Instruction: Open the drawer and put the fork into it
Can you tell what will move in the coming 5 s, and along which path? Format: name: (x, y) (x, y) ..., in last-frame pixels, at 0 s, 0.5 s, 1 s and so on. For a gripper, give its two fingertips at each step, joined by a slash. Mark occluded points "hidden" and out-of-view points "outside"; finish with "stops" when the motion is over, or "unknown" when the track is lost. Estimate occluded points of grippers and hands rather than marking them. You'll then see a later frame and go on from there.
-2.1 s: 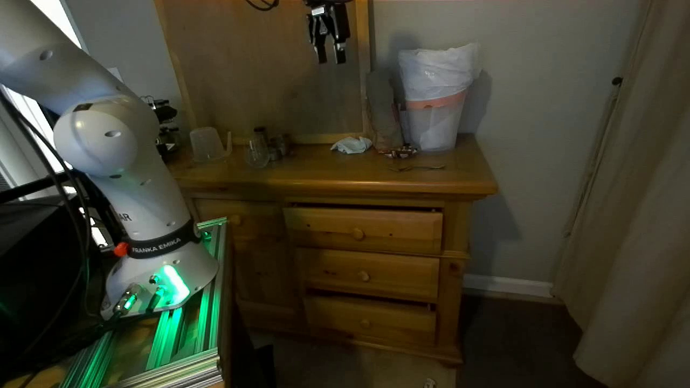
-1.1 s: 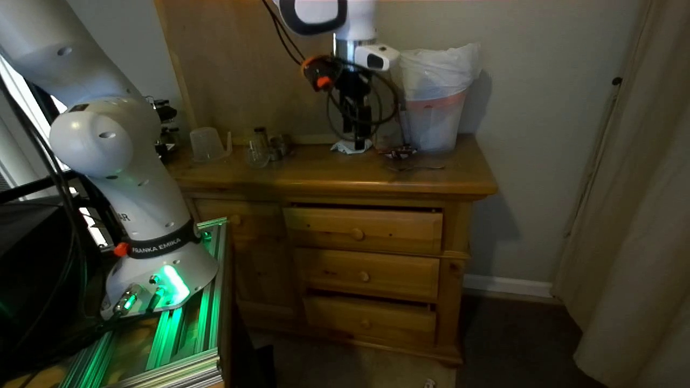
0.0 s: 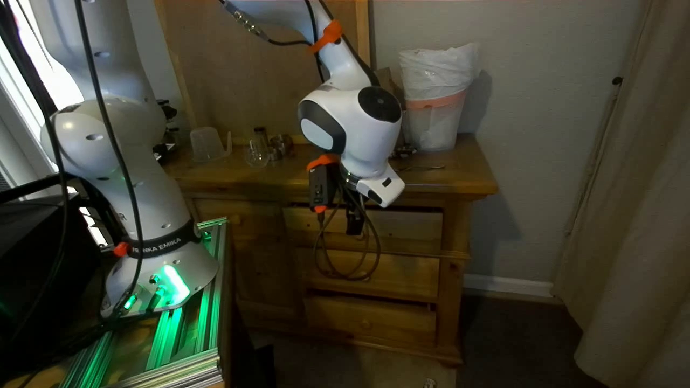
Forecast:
gripper: (350, 233)/(347, 204) (338, 250)/(340, 219) (328, 255)/(335, 225) (330, 256)/(337, 226) (330, 245)/(337, 217) (336, 245)/(342, 221) (344, 244)/(350, 222) (347, 240)/(351, 225) (347, 245)/(354, 224) (349, 242)/(354, 225) (349, 239)/(352, 228)

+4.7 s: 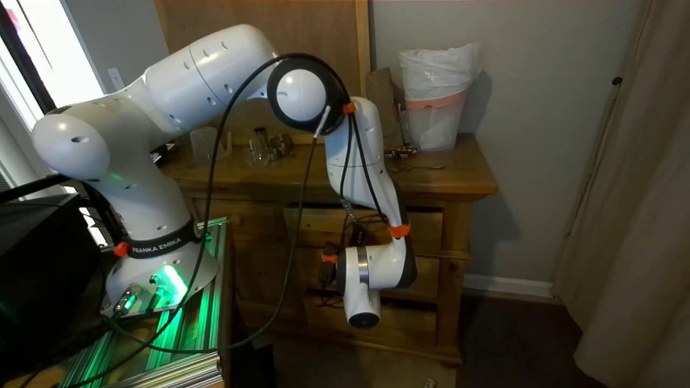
gripper: (349, 240)/(353, 226) (349, 239)/(352, 228) (349, 243)/(352, 232) (346, 254)/(348, 241) (346, 263)/(349, 249) (366, 276)/(368, 259) (363, 267)/(361, 235) (368, 235)/(360, 206) (377, 189)/(367, 168) (380, 190)/(369, 169) (391, 163)/(376, 149)

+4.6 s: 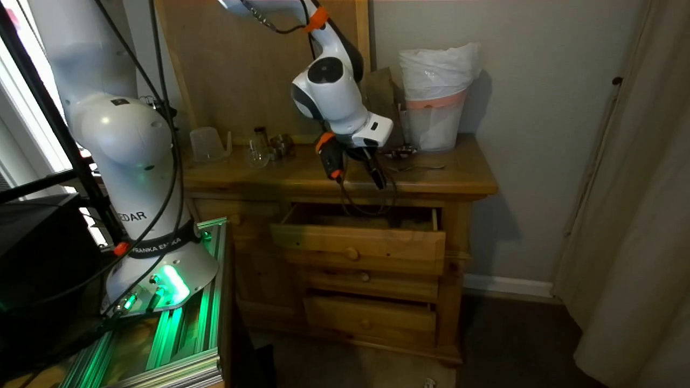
metal fork: (418, 167) (418, 167) (418, 167) (418, 167) (418, 167) (418, 167) (418, 167) (418, 167) (416, 166) (400, 157) (375, 163)
gripper: (382, 187)/(370, 167) (393, 158)/(377, 146) (408, 153)/(391, 142) (413, 162)/(398, 152) (417, 163)/(403, 154) (418, 168)/(405, 160) (415, 169)/(411, 166) (415, 169)/(414, 168) (414, 171)/(413, 170) (394, 160)/(393, 159) (370, 162)/(369, 161)

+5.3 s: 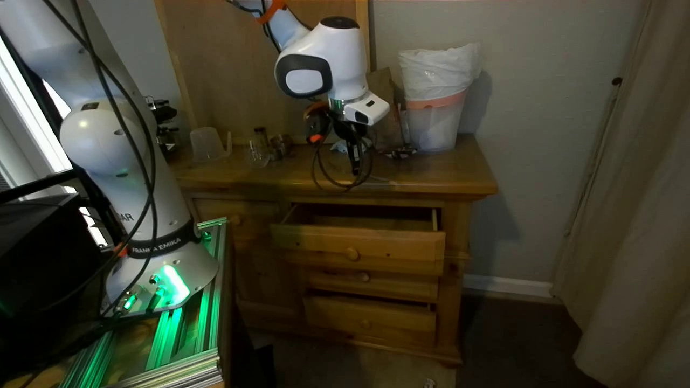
metal fork: (360, 177) (350, 183) (353, 194) (365, 206) (371, 213) (374, 215) (376, 217) hidden hidden hidden hidden
gripper: (358, 174)/(357, 172) (347, 182)/(347, 180) (350, 194)/(350, 193) (361, 207)/(361, 205) (370, 214)/(370, 213) (370, 215)/(370, 213) (377, 215)/(377, 213) (381, 226)/(380, 224) (384, 224)/(384, 222) stops

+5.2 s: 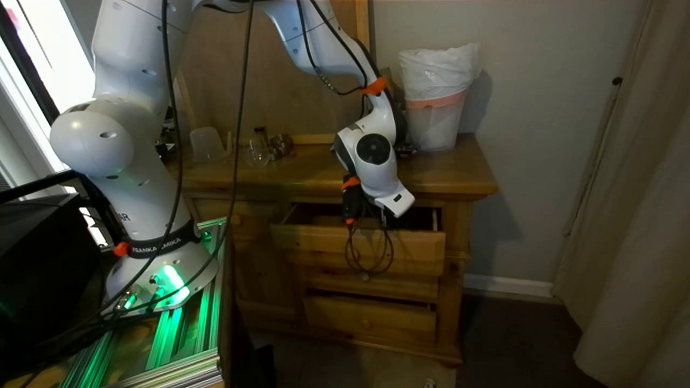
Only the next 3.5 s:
gripper: (385, 226)/(385, 216) (387, 229)/(386, 211) (396, 219)/(394, 205) (394, 212)/(391, 197) (378, 199)/(368, 175) (364, 171)/(348, 152) (364, 155)/(345, 138) unknown

